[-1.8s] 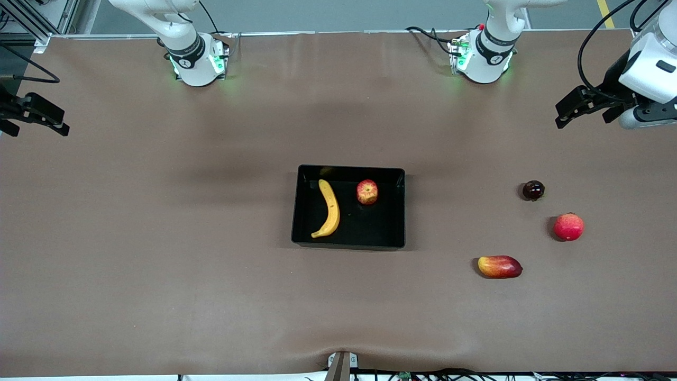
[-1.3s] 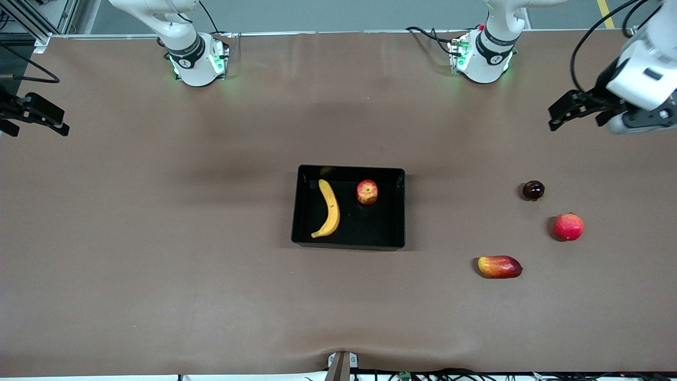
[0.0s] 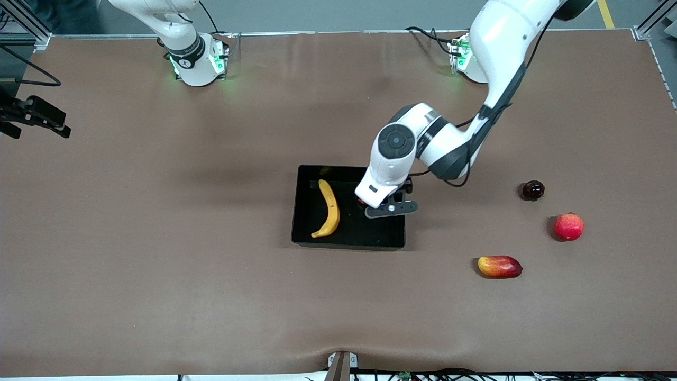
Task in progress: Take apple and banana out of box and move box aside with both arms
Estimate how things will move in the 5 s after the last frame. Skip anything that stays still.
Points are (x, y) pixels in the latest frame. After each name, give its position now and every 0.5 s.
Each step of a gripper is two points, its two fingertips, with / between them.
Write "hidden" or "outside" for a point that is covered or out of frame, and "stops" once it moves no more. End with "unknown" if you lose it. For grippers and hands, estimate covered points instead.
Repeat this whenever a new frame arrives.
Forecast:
red-yellow apple: hidden hidden (367, 192) (371, 197) (425, 207) (492, 216) (521, 222) (528, 225) (533, 229) stops
robot's left gripper: (367, 198)/(397, 195) (353, 197)/(381, 195) (352, 193)/(378, 192) (358, 196)/(377, 195) (394, 214)/(417, 210) (490, 218)/(515, 215) (513, 222)/(534, 220) (519, 225)/(540, 224) (523, 229)/(544, 228) (526, 237)/(558, 236) (464, 224)/(497, 224)

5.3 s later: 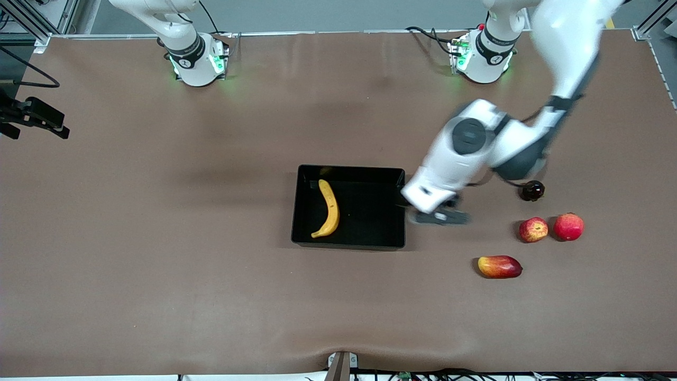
yellow banana: (329, 210) (329, 210) (329, 210) (346, 214) (364, 218) (382, 223) (442, 221) (480, 218) (483, 213) (487, 208) (487, 208)
black rectangular box: (349, 206) (349, 206) (349, 206) (349, 206) (349, 206) (349, 206) (349, 206) (347, 208) (343, 211) (332, 214) (263, 213)
robot's left gripper: (406, 209)/(438, 210) (340, 203)/(369, 205) (323, 208)/(350, 209) (322, 209)/(342, 209) (332, 213)/(342, 213) (374, 222)/(387, 221) (465, 229)/(478, 227) (483, 219)/(495, 219) (487, 209)/(498, 210) (485, 211)/(500, 213) (487, 226)/(520, 226)
robot's right gripper: (20, 135)/(66, 134) (23, 143)/(69, 142) (32, 155)/(75, 155) (41, 178)/(81, 179) (69, 196)/(106, 195) (118, 196)/(150, 194) (210, 202)/(241, 204) (269, 209)/(295, 210) (298, 210)/(306, 211) (278, 215)/(280, 215) (186, 220)/(188, 220)

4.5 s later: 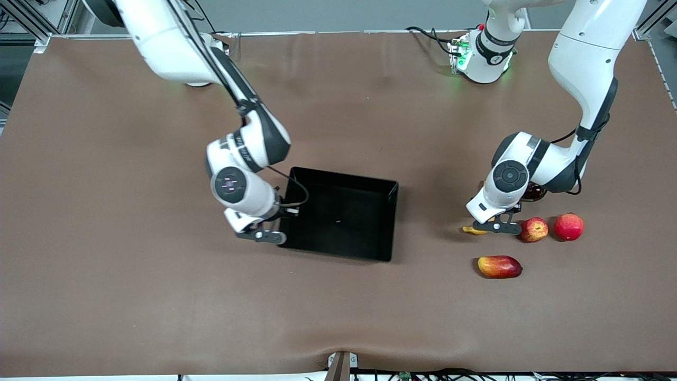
black rectangular box: (338, 214) (270, 213) (201, 212) (132, 212) (139, 210) stops
robot's left gripper: (485, 211)/(499, 212) (484, 224)/(517, 225) (519, 219)/(558, 212) (536, 205)/(575, 195) (573, 159)/(616, 151) (579, 136)/(622, 129) (577, 136)/(620, 130) (576, 136)/(619, 130) (573, 137)/(617, 131) (571, 138)/(614, 132) (570, 141)/(614, 135)
robot's right gripper: (283, 214)/(285, 215) (196, 219)/(198, 219) (110, 219)/(111, 219) (77, 212)/(79, 212) (89, 213)/(95, 213) (57, 232)/(83, 232) (39, 268)/(81, 259) (26, 201)/(72, 196) (11, 142)/(59, 139) (7, 119)/(52, 116) (13, 127)/(60, 125)

